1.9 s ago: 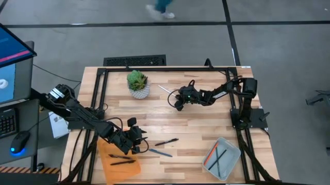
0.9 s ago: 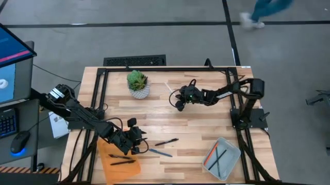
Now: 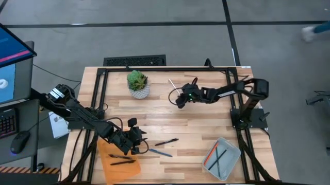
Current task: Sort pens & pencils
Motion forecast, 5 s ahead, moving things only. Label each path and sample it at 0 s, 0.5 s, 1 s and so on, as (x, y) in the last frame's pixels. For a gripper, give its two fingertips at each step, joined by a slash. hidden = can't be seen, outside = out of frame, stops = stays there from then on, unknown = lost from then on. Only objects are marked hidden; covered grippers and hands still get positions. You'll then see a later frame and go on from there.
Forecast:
white pencil: (176, 88) (176, 88) (176, 88) (176, 88) (174, 90) (173, 90) (172, 96) stops
robot's right gripper: (178, 97)/(181, 94) (177, 95)/(181, 92) (177, 98)/(181, 95) (177, 99)/(181, 97) (178, 99)/(180, 98) (179, 99)/(179, 98) (179, 99)/(179, 99) (176, 105)/(178, 103) (176, 101)/(180, 97) (172, 102)/(176, 99) (172, 102)/(175, 100)

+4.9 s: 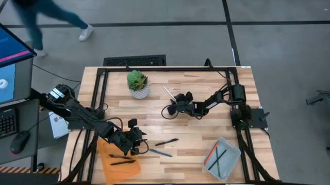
robot's left gripper: (147, 135)/(147, 139) (147, 135)/(147, 139) (146, 135)/(147, 139) (146, 135)/(147, 139) (147, 135)/(147, 139) (147, 135)/(147, 139) (147, 131)/(148, 136) (149, 131)/(150, 135) (154, 120)/(155, 124) (160, 107)/(162, 111) (167, 101)/(169, 104)
robot's right gripper: (172, 102)/(175, 100) (173, 101)/(174, 100) (173, 101)/(174, 100) (174, 101)/(174, 101) (177, 101)/(177, 101) (176, 103)/(177, 102) (176, 103)/(177, 102) (174, 106)/(175, 104) (178, 98)/(179, 96) (176, 105)/(176, 103) (177, 105)/(178, 103)

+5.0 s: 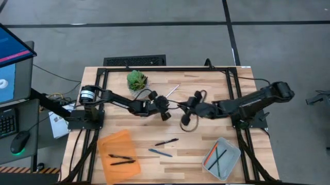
robot's left gripper: (167, 101)/(169, 104) (166, 96)/(168, 99) (165, 95)/(167, 98) (164, 95)/(166, 98) (163, 97)/(165, 99) (164, 98)/(166, 101) (164, 97)/(167, 100) (166, 97)/(168, 100) (165, 99)/(168, 101) (166, 100)/(168, 103) (166, 101)/(169, 104)
robot's right gripper: (177, 105)/(178, 103) (184, 121)/(185, 119) (191, 121)/(193, 118) (191, 119)/(192, 116) (191, 119)/(192, 116) (190, 120)/(191, 118) stops

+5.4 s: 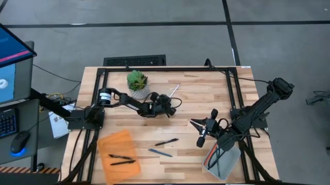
white pencil: (172, 94) (173, 95) (174, 96) (175, 96) (176, 97) (177, 98) (173, 102) (169, 105) (162, 116) (156, 136) (161, 143)
robot's left gripper: (167, 102)/(169, 104) (168, 103)/(168, 103) (169, 103)/(169, 103) (171, 102)/(171, 102) (173, 102)/(173, 102) (174, 100)/(174, 100) (175, 93)/(175, 93) (169, 99)/(169, 99) (151, 117)/(151, 117) (145, 137)/(145, 137) (151, 144)/(151, 144)
robot's right gripper: (190, 122)/(191, 119) (190, 122)/(191, 119) (190, 122)/(191, 119) (190, 122)/(192, 119) (190, 122)/(192, 119) (192, 123)/(193, 121) (192, 123)/(193, 121) (195, 126)/(196, 124) (195, 128)/(196, 125) (194, 126)/(195, 124) (192, 129)/(193, 127)

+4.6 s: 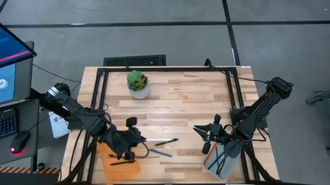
white pencil: (156, 140) (162, 143) (169, 138) (174, 132) (176, 129) (176, 129) (177, 131) stops
robot's left gripper: (146, 139)/(146, 139) (151, 143)/(151, 143) (157, 138)/(157, 138) (162, 132)/(162, 133) (165, 129)/(165, 129) (165, 130)/(165, 130) (165, 131)/(165, 132) stops
robot's right gripper: (194, 128)/(195, 125) (192, 129)/(193, 126) (181, 127)/(182, 124) (185, 129)/(185, 126) (184, 126)/(185, 123) (186, 134)/(186, 130) (185, 137)/(185, 133) (184, 135)/(184, 131) (183, 131)/(183, 127) (184, 134)/(185, 130) (183, 135)/(184, 131)

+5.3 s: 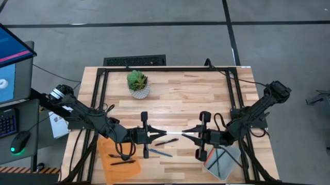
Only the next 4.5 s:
white pencil: (178, 133) (179, 133) (179, 133) (179, 133) (196, 143) (213, 155) (224, 167) (222, 164) (213, 153) (213, 152)
robot's left gripper: (166, 133)/(166, 133) (166, 135)/(166, 135) (166, 134)/(166, 137) (165, 129)/(166, 136) (161, 128)/(162, 135) (160, 130)/(161, 136) (160, 131)/(160, 137) (160, 131)/(161, 137) stops
robot's right gripper: (183, 135)/(183, 132) (183, 135)/(183, 133) (182, 135)/(183, 133) (183, 135)/(183, 133) (192, 139)/(192, 137) (218, 154)/(218, 153) (234, 170)/(233, 168) (224, 162)/(224, 161) (217, 152)/(218, 150) (218, 151)/(217, 150)

